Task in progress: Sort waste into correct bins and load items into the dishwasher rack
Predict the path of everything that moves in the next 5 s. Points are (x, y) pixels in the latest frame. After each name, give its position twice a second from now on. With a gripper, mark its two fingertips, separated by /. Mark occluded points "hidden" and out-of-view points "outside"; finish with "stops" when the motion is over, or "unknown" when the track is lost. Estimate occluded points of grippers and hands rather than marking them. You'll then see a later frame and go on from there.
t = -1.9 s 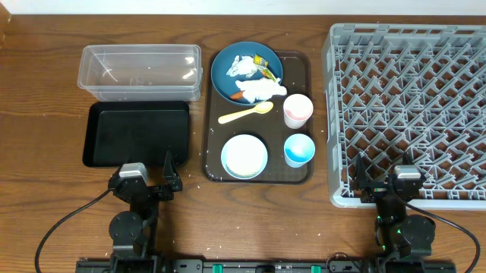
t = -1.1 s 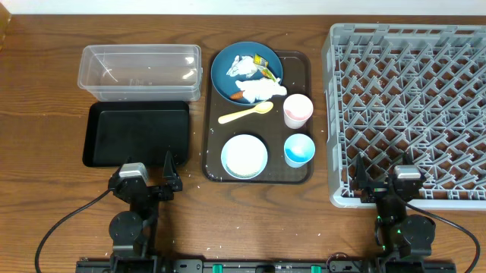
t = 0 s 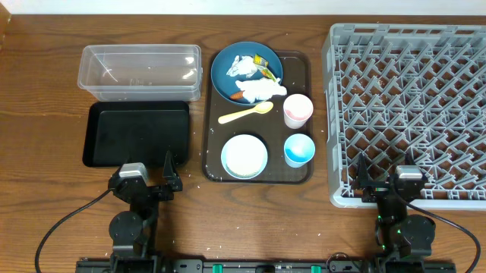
dark blue plate: (247, 73) (247, 73) (247, 73) (247, 73) (247, 73) (247, 73) (247, 73) (245, 75) (240, 78) stops
robot's left gripper: (131, 159)/(169, 154) (135, 157)/(173, 154) (125, 132)/(166, 128) (153, 77)/(195, 77) (203, 82)/(240, 85) (225, 41)/(261, 40) (234, 66)/(267, 69) (239, 78)/(270, 82) (247, 83)/(261, 85) (246, 86)/(260, 88) (242, 82)/(257, 84)
robot's right gripper: (362, 154)/(405, 155) (370, 146)/(416, 146) (374, 133)/(424, 131) (361, 97)/(408, 89) (353, 93)/(396, 86) (351, 99)/(393, 92) (351, 102)/(393, 96) stops

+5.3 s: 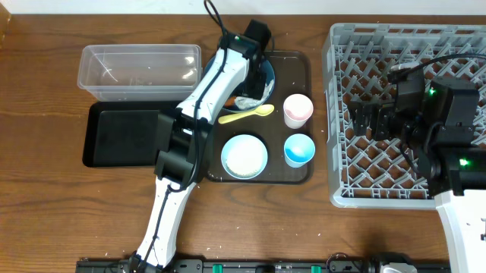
large white napkin: (253, 94) (252, 81) (251, 67) (202, 73) (164, 78) stops
small crumpled white paper: hidden hidden (229, 73) (229, 73) (229, 73) (229, 73) hidden hidden (231, 71) (214, 52) (161, 71)
yellow snack wrapper: hidden hidden (251, 67) (251, 67) (251, 67) (251, 67) (251, 67) (248, 70) (245, 67) (227, 49) (173, 66)
robot's left gripper: (238, 94)/(254, 97) (245, 98)/(247, 98) (239, 65)/(240, 65) (164, 49)/(165, 49) (156, 65)/(179, 58) (224, 48)/(254, 48) (223, 68)/(251, 67) (233, 73)/(241, 73) (236, 66)/(237, 66) (207, 38)/(208, 38) (151, 61)/(155, 59)

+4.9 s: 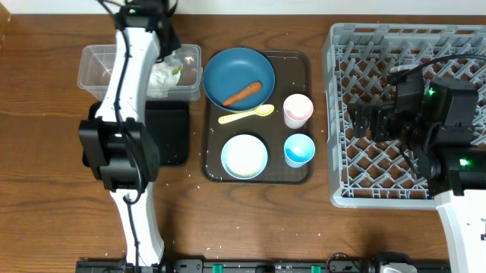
small crumpled white paper: (161, 71) hidden hidden (132, 80) stops
orange carrot: (242, 94) (242, 94) (242, 94) (242, 94) (242, 94) (244, 97) (227, 81) (180, 113) (132, 145) hidden hidden
robot's left gripper: (153, 55)/(154, 55) (147, 67)/(170, 58) (205, 57)/(230, 60) (228, 72)/(250, 83) (238, 88)/(257, 101) (245, 97)/(249, 99) (223, 70)/(228, 71) (95, 115)/(100, 111) (125, 149)/(126, 142) (126, 137)/(130, 127) (191, 97)/(209, 94)

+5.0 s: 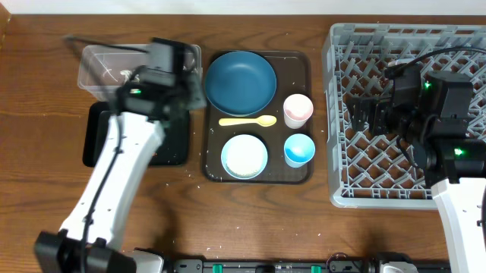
light blue bowl: (244, 157) (244, 157) (244, 157) (243, 156) (235, 147) (227, 147) (201, 140) (176, 132) (158, 126) (155, 120) (152, 115)
white rice: (244, 158) (244, 158) (244, 158) (243, 157) (235, 149) (227, 149) (200, 143) (172, 137) (154, 134) (152, 135) (150, 137)
robot's left gripper: (184, 95)/(203, 92) (252, 131)/(269, 135) (252, 142)/(269, 142) (254, 146)/(264, 145) (257, 148)/(258, 148) (251, 141)/(252, 140) (192, 115)/(192, 114) (175, 118)/(175, 118) (159, 113)/(159, 112) (159, 105)/(159, 104) (142, 98)/(142, 98)

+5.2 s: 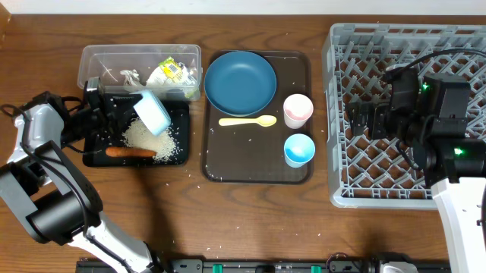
light blue bowl: (151, 112) (153, 115) (156, 115) (179, 120) (226, 131) (235, 139) stops
light blue cup: (299, 150) (299, 150) (299, 150) (299, 150) (299, 150) (299, 150) (299, 150) (299, 150) (297, 151) (283, 121) (271, 69)
robot's left gripper: (142, 98)/(142, 97) (144, 101)/(143, 100) (142, 99)/(142, 99) (188, 114)/(189, 113) (252, 137)/(253, 137) (249, 148)/(259, 152) (261, 132)/(275, 138) (278, 142)/(293, 150) (284, 152)/(287, 153) (271, 123)/(272, 123) (258, 68)/(258, 68)
robot's right gripper: (347, 106)/(386, 101) (347, 107)/(386, 101) (346, 107)/(386, 101) (346, 106)/(386, 101) (346, 107)/(386, 101) (346, 108)/(386, 104) (346, 108)/(386, 104) (346, 108)/(386, 103) (346, 109)/(386, 104) (343, 105)/(379, 99) (304, 78)/(330, 54)

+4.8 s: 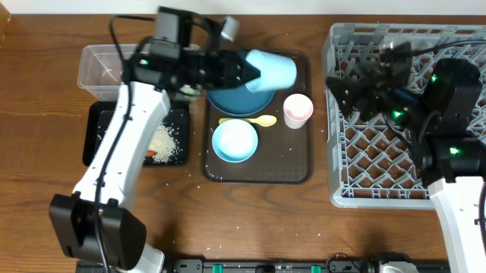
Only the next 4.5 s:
light blue cup: (270, 71) (271, 67) (273, 68) (275, 68) (288, 61) (332, 47) (353, 74) (384, 127) (385, 146) (378, 158)
robot's left gripper: (258, 73)/(259, 73) (264, 70)/(264, 70) (267, 73)/(267, 73) (268, 74)/(268, 74) (271, 79)/(272, 75) (268, 74)/(271, 71) (234, 87)/(243, 83) (204, 92)/(215, 88) (202, 94)/(213, 90) (206, 96)/(217, 92)
robot's right gripper: (325, 78)/(352, 63) (279, 79)/(299, 50) (274, 82)/(282, 54) (269, 84)/(274, 61) (283, 75)/(289, 53) (333, 54)/(343, 41) (349, 77)/(365, 79) (384, 123)/(409, 129) (381, 141)/(406, 147) (372, 147)/(401, 154)

